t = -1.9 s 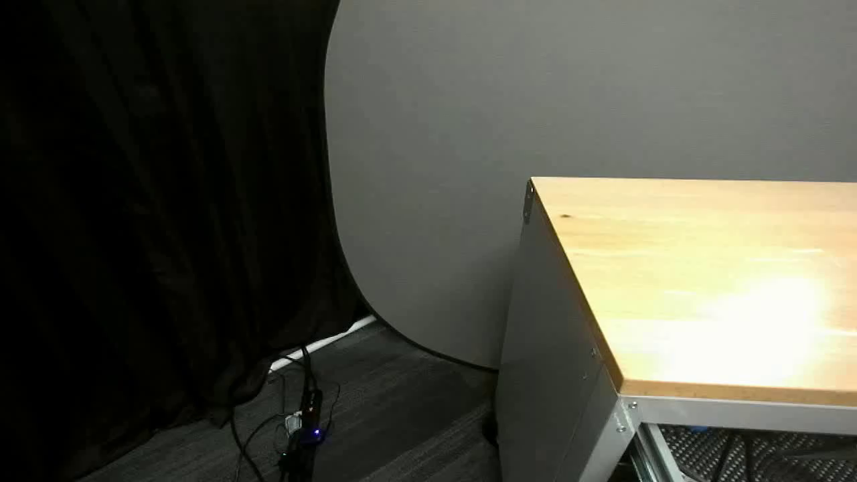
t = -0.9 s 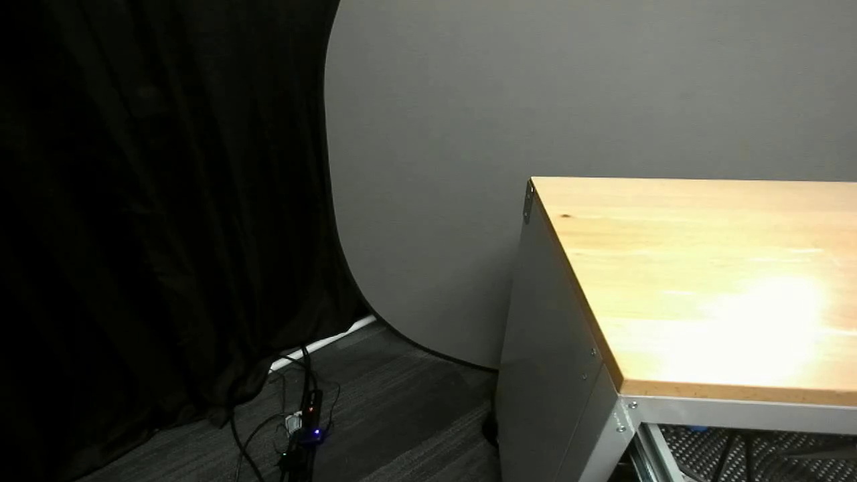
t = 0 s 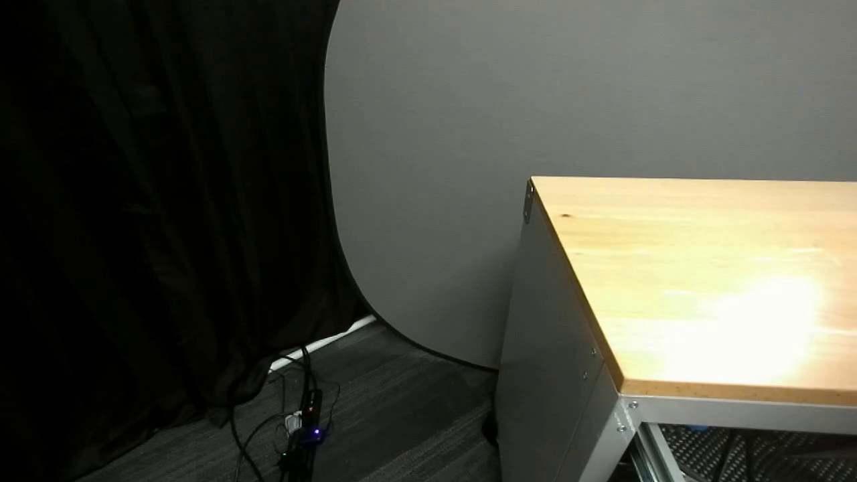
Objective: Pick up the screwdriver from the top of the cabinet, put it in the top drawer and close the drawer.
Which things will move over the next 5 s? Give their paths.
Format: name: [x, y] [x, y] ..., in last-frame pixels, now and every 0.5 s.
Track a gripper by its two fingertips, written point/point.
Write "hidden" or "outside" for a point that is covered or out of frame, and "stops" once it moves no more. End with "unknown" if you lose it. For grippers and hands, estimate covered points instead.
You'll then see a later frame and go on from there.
black robot gripper: outside outside [837, 264]/[833, 289] [816, 260]/[819, 285] [837, 273]/[846, 300] outside outside outside outside outside outside

